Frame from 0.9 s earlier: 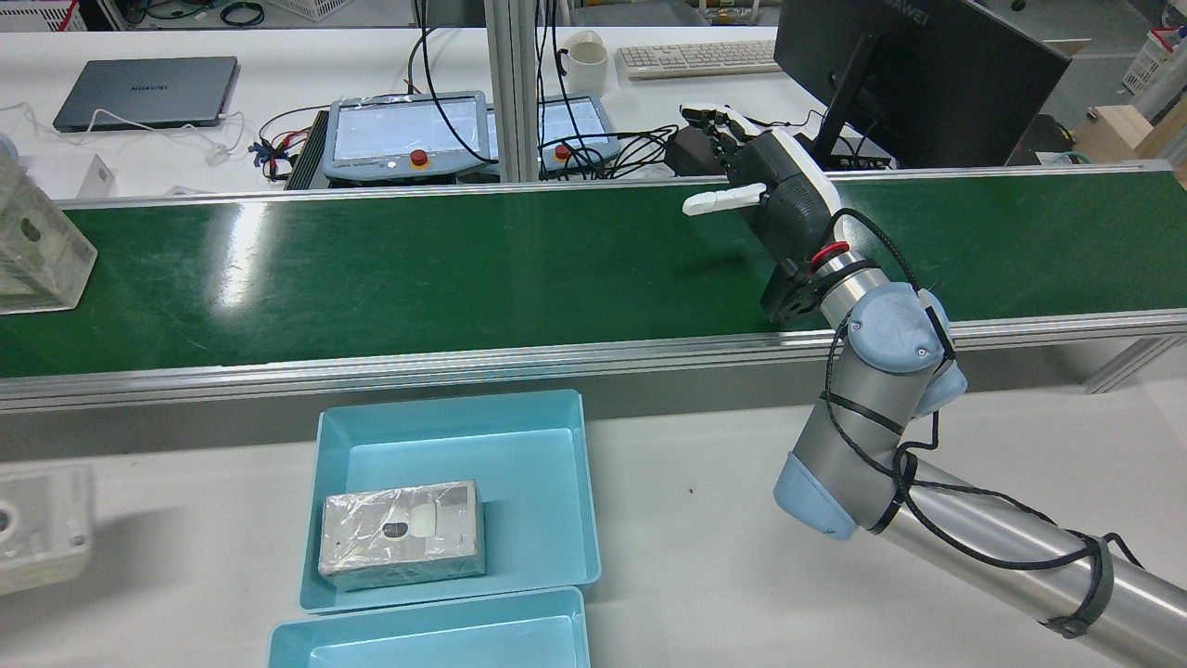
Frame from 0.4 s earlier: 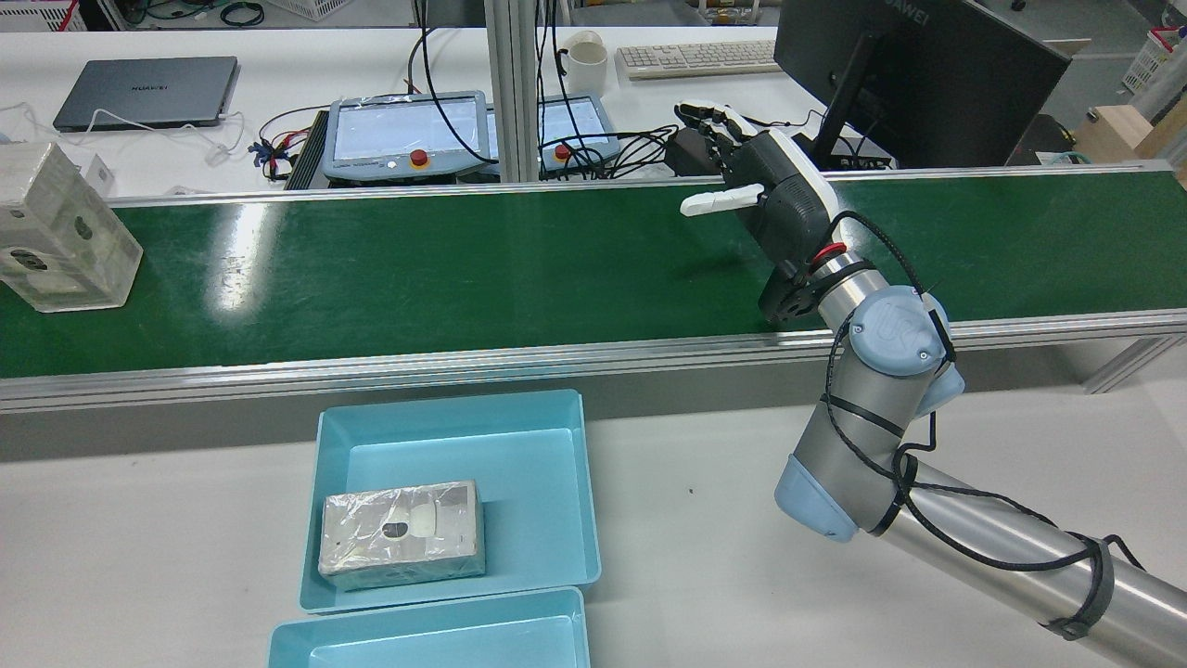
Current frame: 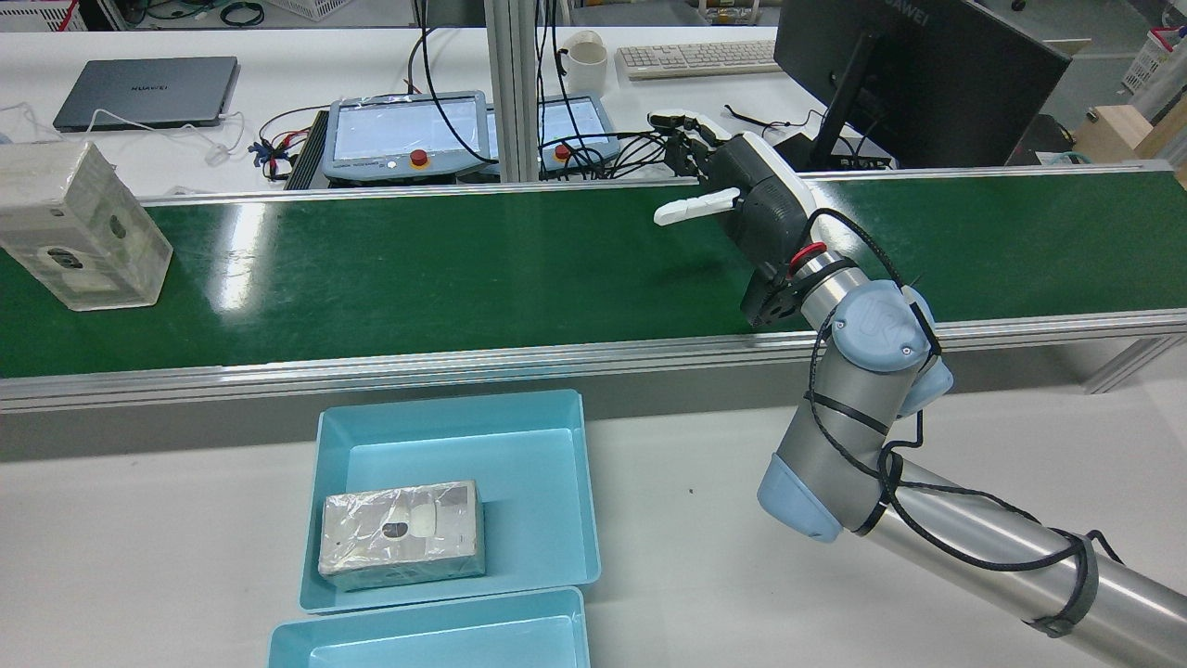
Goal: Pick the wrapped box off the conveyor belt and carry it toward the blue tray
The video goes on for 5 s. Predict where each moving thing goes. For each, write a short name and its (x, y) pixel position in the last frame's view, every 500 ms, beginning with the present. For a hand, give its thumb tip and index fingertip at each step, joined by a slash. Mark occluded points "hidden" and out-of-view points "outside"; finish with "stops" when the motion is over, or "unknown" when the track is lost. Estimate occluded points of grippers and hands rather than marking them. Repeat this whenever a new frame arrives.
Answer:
plastic-wrapped white box: (78, 225) (120, 223) (168, 220) (217, 218) (264, 216) (311, 214) (359, 212) (404, 211) (450, 209) (498, 207) (543, 205)
five-fingered robot hand: (657, 217)/(649, 119) (635, 196)/(631, 98) (628, 187)/(624, 89) (637, 179)/(631, 82) (643, 178)/(639, 83) (641, 189)/(637, 93) (632, 203)/(628, 108) (622, 212)/(619, 119) (622, 208)/(618, 116) stops

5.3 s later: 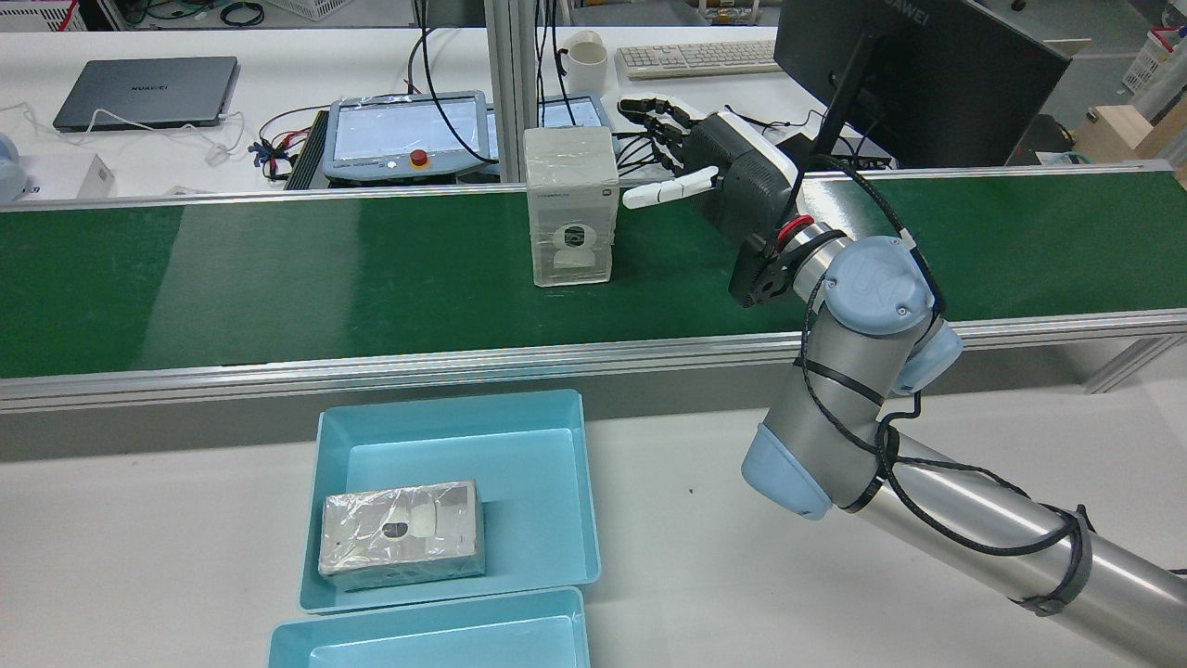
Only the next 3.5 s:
plastic-wrapped white box: (571, 204) (613, 200) (585, 224) (555, 248) (525, 273) (472, 321) (417, 372) (362, 423)
five-fingered robot hand: (625, 199)/(619, 104) (616, 200)/(629, 122) (587, 234)/(588, 144) (557, 269)/(547, 166) (527, 303)/(506, 187) (483, 330)/(458, 195) (438, 355)/(409, 202) (392, 380)/(359, 209)

